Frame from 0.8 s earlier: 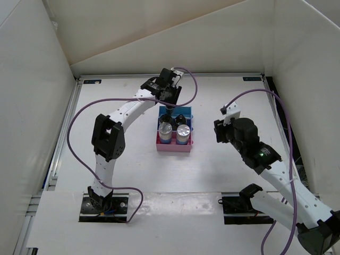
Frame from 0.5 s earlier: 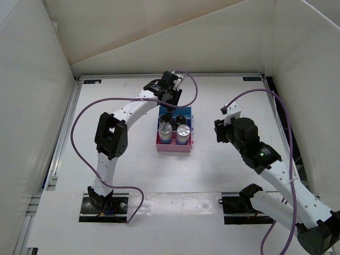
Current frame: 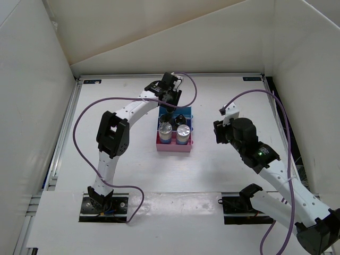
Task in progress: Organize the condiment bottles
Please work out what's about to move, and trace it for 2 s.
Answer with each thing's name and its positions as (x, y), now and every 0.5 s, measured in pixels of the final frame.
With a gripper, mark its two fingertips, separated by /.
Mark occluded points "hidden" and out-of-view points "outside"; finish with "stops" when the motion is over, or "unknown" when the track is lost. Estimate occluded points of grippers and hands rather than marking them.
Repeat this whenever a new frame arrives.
robot's left gripper: (168, 106)/(175, 109) (166, 107)/(176, 110) (163, 109)/(176, 113) (155, 92)/(170, 98) (110, 109)/(130, 112)
robot's right gripper: (214, 130)/(224, 126) (214, 130)/(224, 126) (213, 130)/(222, 126) (203, 137)/(215, 130) (198, 136)/(210, 128)

